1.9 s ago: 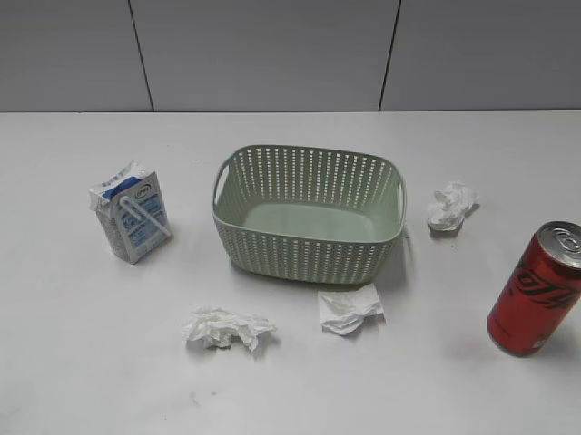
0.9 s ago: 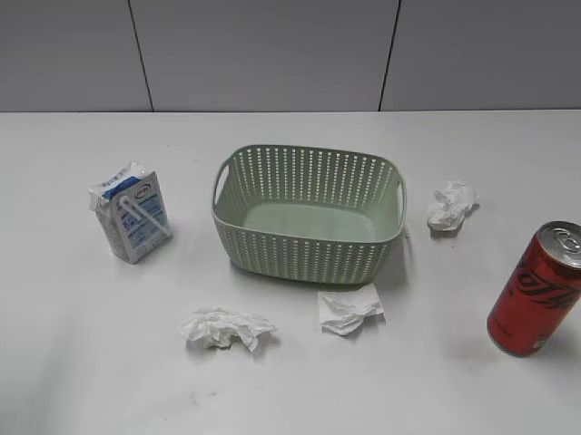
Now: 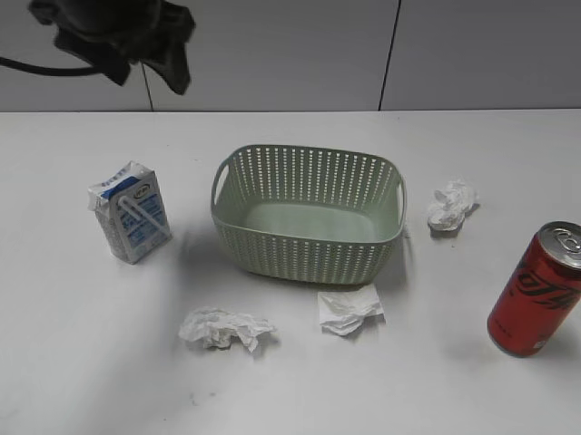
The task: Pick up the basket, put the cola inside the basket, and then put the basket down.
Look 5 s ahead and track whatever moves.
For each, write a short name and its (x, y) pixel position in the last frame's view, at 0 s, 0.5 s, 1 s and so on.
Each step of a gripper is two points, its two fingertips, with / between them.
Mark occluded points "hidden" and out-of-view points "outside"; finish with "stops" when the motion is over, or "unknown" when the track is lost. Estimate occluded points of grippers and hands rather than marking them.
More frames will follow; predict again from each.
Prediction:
green plastic basket: (309, 214) (309, 214) (309, 214) (309, 214) (307, 214) (310, 189) (313, 154) (296, 156) (291, 185) (285, 213) (283, 230)
robot's left gripper: (119, 76)/(172, 86) (195, 151)/(241, 160) (202, 190)/(246, 198) (212, 197)/(243, 202) (213, 204)/(241, 208) (228, 209)/(229, 209) (226, 153)/(227, 153) (192, 170)/(193, 170) (179, 233)/(180, 233) stops
robot's right gripper: outside outside outside outside outside outside outside outside outside outside (546, 229)/outside

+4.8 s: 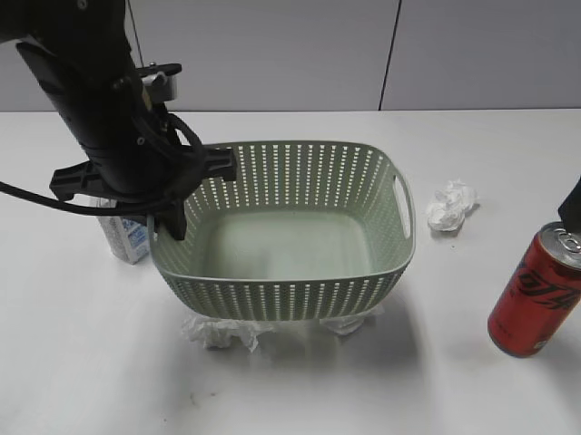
green plastic basket: (282, 230) (283, 229) (285, 226) (296, 221) (309, 214) (333, 203) (330, 206) (319, 210) (307, 210) (296, 205) (296, 207)
red cola can: (538, 289) (538, 289) (538, 289) (556, 225) (579, 141) (467, 64) (359, 144) (331, 177) (311, 194) (300, 187) (300, 188)
robot's left gripper: (179, 235)/(180, 235) (180, 233)/(181, 233) (182, 232)/(182, 232) (189, 223)/(190, 223) (209, 216)/(210, 216) (237, 208)/(237, 208) (233, 212)/(233, 212) (226, 214)/(227, 214) (213, 210)/(213, 210) (203, 208)/(203, 208) (202, 210)/(203, 210)
robot's right gripper: (566, 218)/outside (526, 235)/outside (511, 268)/(575, 268) (519, 275)/(572, 275) outside (440, 13)/(498, 2) (321, 115)/(369, 109) (295, 126)/(350, 120) outside (572, 56)/outside outside

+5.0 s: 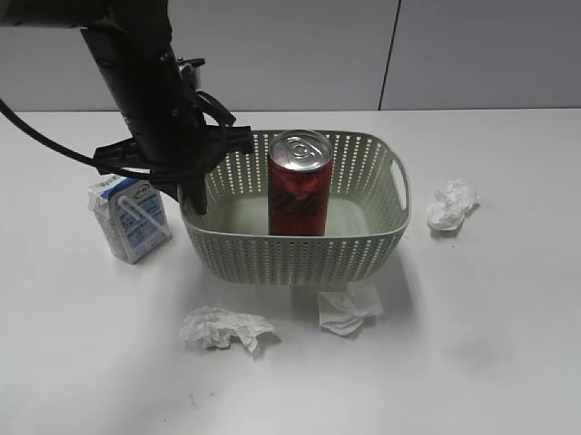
green plastic basket: (296, 208) (298, 206) (299, 208) (291, 170) (317, 122) (307, 159) (300, 165) stops
red cola can: (300, 188) (301, 185) (302, 187) (294, 148) (318, 104) (308, 145) (301, 152) (300, 150) stops
robot's left gripper: (202, 210)/(203, 210) (204, 211)/(204, 211) (205, 213)/(205, 212) (200, 187)/(201, 187) (236, 137)/(236, 137) (234, 171)/(235, 171) (224, 167)/(235, 166) (208, 154)/(258, 144) (125, 32)/(181, 21) outside outside

